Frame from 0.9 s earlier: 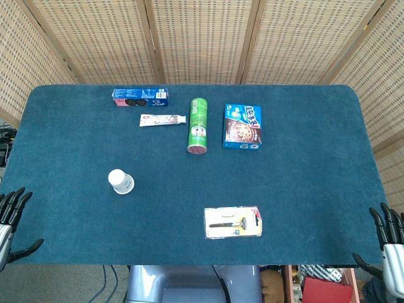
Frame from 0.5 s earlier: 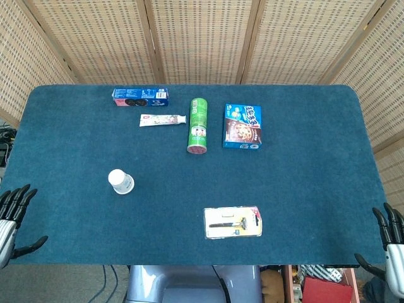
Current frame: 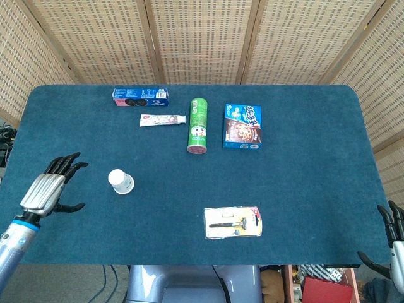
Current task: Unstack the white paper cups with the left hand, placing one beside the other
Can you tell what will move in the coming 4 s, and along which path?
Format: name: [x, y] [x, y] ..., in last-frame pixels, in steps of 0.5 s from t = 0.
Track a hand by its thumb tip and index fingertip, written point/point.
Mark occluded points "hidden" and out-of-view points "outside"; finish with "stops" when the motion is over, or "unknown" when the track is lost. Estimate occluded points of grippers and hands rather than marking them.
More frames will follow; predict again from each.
white paper cup: [121, 181] [121, 181] [121, 181] [121, 181] [120, 179] [118, 171] [137, 177] [146, 180] [147, 181]
left robot hand: [85, 205]/[88, 164] [110, 193]/[114, 161] [116, 190]/[119, 164] [116, 187]/[119, 168] [115, 184]/[117, 166] [110, 179]/[113, 158] [129, 183]/[133, 163] [141, 185]/[143, 166] [136, 181]/[138, 145]

